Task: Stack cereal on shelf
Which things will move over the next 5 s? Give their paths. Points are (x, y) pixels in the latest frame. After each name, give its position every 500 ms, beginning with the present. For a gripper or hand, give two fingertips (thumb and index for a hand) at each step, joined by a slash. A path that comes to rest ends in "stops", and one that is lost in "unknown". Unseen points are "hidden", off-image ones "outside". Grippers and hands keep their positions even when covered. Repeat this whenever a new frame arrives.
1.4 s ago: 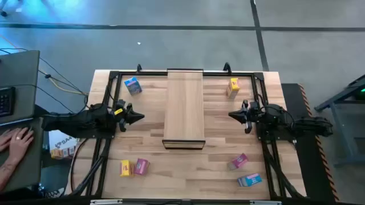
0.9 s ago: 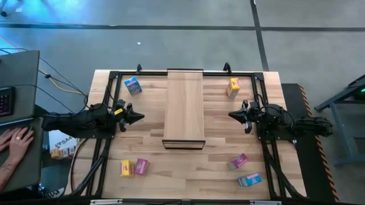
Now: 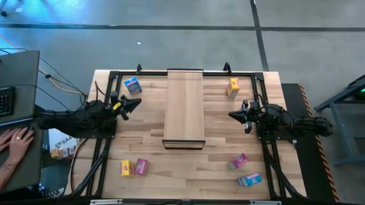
blue cereal box: (133, 87) (133, 87) (133, 87) (133, 87) (133, 87) (133, 87) (133, 87) (133, 87) (133, 87) (133, 87) (128, 79)
robot's left gripper: (142, 99)/(142, 100) (138, 81)/(145, 86) (129, 73)/(137, 78) (126, 76)/(133, 81) (128, 76)/(134, 83) (129, 81)/(135, 88) (129, 81)/(135, 87) (130, 85)/(136, 91) (133, 84)/(138, 90) (133, 84)/(137, 88) (130, 76)/(134, 80)

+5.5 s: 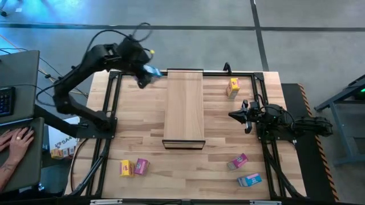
blue cereal box: (150, 73) (166, 80) (176, 82) (175, 81) stops
robot's left gripper: (149, 72)/(152, 77) (175, 83)/(177, 89) (174, 79)/(176, 85) (173, 76)/(175, 84) (175, 72)/(178, 81) (175, 60)/(179, 69) (167, 58)/(169, 60) (163, 65)/(163, 66) (162, 63)/(162, 63) (168, 71)/(168, 71) (170, 76)/(170, 76)
robot's right gripper: (228, 115)/(228, 114) (228, 115)/(228, 114) (228, 114)/(228, 114) (228, 114)/(228, 114) (228, 114)/(228, 114) (228, 114)/(228, 114) (228, 114)/(228, 114) (232, 108)/(232, 108) (222, 94)/(222, 94) (190, 87)/(190, 87) (182, 86)/(182, 86)

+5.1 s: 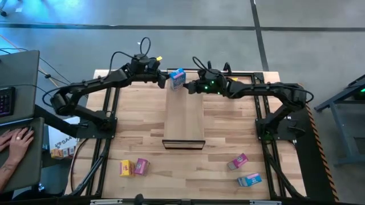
robot's left gripper: (171, 77)/(171, 77) (172, 79)/(172, 79) (173, 83)/(173, 83) (169, 78)/(169, 78) (160, 70)/(160, 70) (156, 69)/(156, 69) (155, 67)/(155, 67) (155, 67)/(155, 67) (155, 67)/(155, 67) (155, 66)/(155, 66) (148, 62)/(148, 62)

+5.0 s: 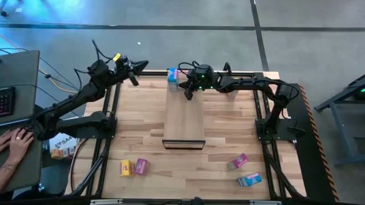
blue cereal box: (249, 180) (249, 180) (249, 180) (249, 180) (249, 180) (249, 180) (249, 180) (249, 180) (249, 180) (250, 180) (253, 190)
robot's right gripper: (179, 86)/(179, 86) (181, 81)/(181, 81) (180, 79)/(180, 79) (180, 78)/(180, 78) (207, 88)/(207, 88) (224, 120)/(224, 119) (238, 149)/(232, 141) (252, 180)/(248, 165) (255, 184)/(252, 169) (257, 186)/(254, 171) (255, 186)/(253, 178)

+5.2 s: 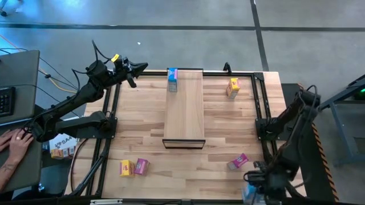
blue cereal box: (254, 194) (216, 151) (205, 99) (201, 81) (196, 81) (193, 82) (191, 83) stops
hand on the left: (11, 142)/(19, 129) (11, 142)/(19, 129) (11, 142)/(19, 129) (11, 142)/(19, 129) (11, 142)/(19, 129) (11, 142)/(19, 129) (11, 142)/(19, 129) (10, 141)/(17, 129) (8, 142)/(14, 135) (7, 148)/(10, 144) (6, 151)/(11, 145)
robot's right gripper: (259, 194)/(258, 190) (224, 151)/(223, 148) (212, 92)/(214, 90) (203, 81)/(205, 80) (196, 84)/(200, 84) (193, 82)/(197, 81) (190, 81)/(197, 81) (186, 80)/(194, 79) (187, 74)/(194, 73) (209, 81)/(214, 78) (202, 98)/(202, 98)

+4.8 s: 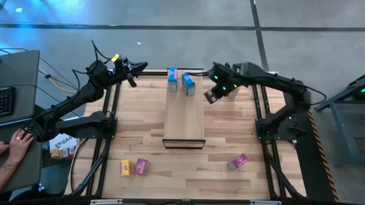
hand on the left: (6, 149)/(10, 146) (5, 152)/(10, 146) (1, 150)/(4, 147) outside outside outside (10, 143)/(16, 130) stops
robot's left gripper: (148, 64)/(148, 64) (147, 63)/(147, 63) (147, 62)/(147, 62) (147, 62)/(147, 62) (147, 62)/(147, 62) (147, 62)/(147, 62) (147, 62)/(147, 62) (147, 62)/(147, 62) (146, 60)/(146, 60) stops
robot's right gripper: (213, 97)/(213, 96) (193, 97)/(193, 97) (191, 90)/(191, 90) (189, 90)/(189, 90) (186, 91)/(186, 91) (185, 93)/(185, 93) (187, 97)/(187, 97) (195, 88)/(195, 88) (193, 86)/(193, 86) (190, 87)/(190, 87) (193, 81)/(193, 81)

